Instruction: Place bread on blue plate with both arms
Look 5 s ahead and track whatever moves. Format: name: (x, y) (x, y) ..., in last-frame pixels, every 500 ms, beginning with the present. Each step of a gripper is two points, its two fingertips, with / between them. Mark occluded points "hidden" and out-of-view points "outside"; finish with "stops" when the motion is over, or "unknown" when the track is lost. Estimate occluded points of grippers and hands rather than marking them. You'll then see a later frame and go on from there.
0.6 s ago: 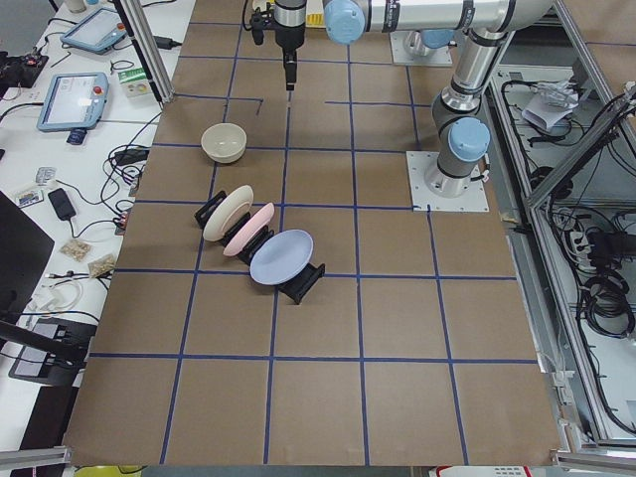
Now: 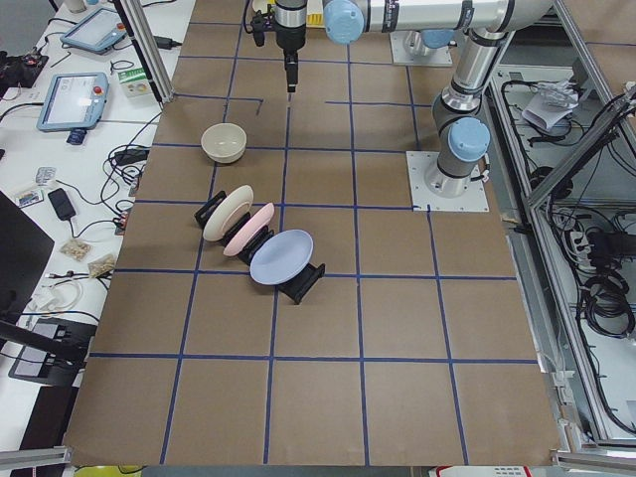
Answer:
blue plate: (281, 256) (281, 256) (281, 256) (281, 256) (281, 256) (281, 256) (289, 250) (297, 243) (305, 236) (302, 193) (299, 148)
left gripper: (291, 92)/(291, 88) (296, 112)/(297, 107) (300, 131)/(302, 125) (304, 165)/(308, 159) (308, 215)/(313, 208) (312, 264)/(319, 257) (314, 260)/(320, 254) (316, 255)/(321, 250) (318, 251)/(322, 247) (306, 210)/(309, 206) (293, 166)/(296, 162)

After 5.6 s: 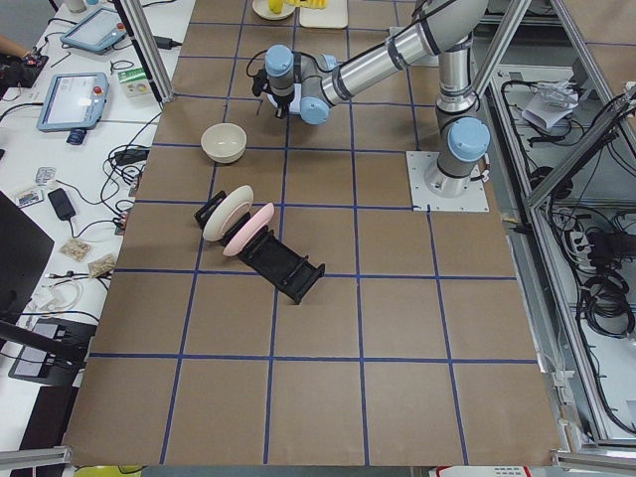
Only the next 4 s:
yellow ridged bread: (306, 2) (301, 22) hidden hidden hidden (294, 97) stops
left gripper: (279, 118)/(281, 114) (281, 124)/(283, 120) (277, 127)/(277, 122) (268, 127)/(266, 122) (280, 105)/(279, 100) (292, 87)/(292, 82) (299, 85)/(299, 81) stops
right gripper: outside (296, 30)/(295, 24) (295, 46)/(294, 41) (292, 73)/(292, 68) (293, 85)/(293, 80) (294, 87)/(294, 82) (296, 66)/(296, 61) (297, 58)/(297, 53) (297, 58)/(297, 53)

